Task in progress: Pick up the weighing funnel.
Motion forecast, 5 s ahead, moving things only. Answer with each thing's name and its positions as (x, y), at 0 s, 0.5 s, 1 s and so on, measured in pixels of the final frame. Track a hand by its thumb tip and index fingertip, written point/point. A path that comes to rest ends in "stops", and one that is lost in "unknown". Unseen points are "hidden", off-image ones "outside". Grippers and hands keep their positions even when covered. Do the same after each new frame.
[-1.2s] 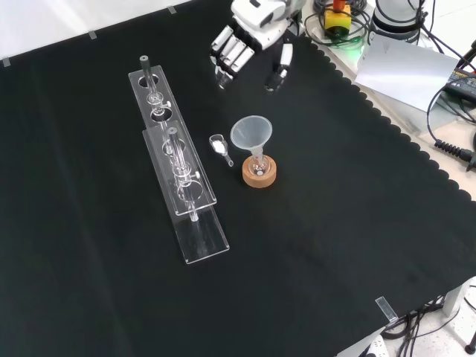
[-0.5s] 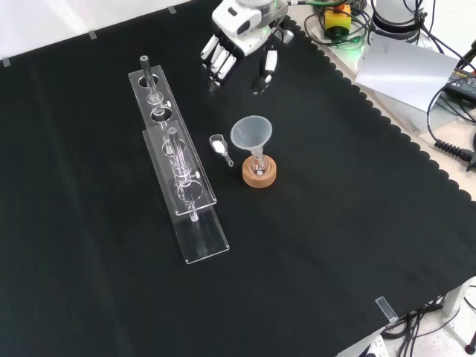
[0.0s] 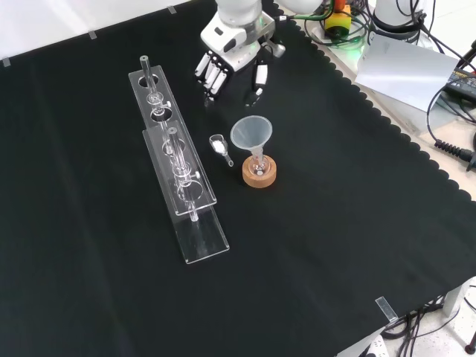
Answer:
white five-fingered robot hand: (248, 104)/(207, 106) (237, 119)/(197, 122) (232, 129)/(193, 134) (233, 134)/(196, 139) (233, 137)/(198, 142) (233, 140)/(199, 146) (234, 143)/(200, 149) (234, 144)/(202, 151) stops

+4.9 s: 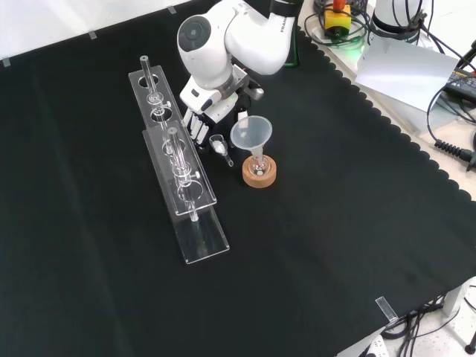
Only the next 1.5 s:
glass weighing funnel with white powder: (220, 148) (220, 149) (220, 147) (218, 137)
white five-fingered robot hand: (231, 144)/(204, 151) (230, 146)/(207, 152) (229, 144)/(209, 150) (227, 133)/(206, 139)

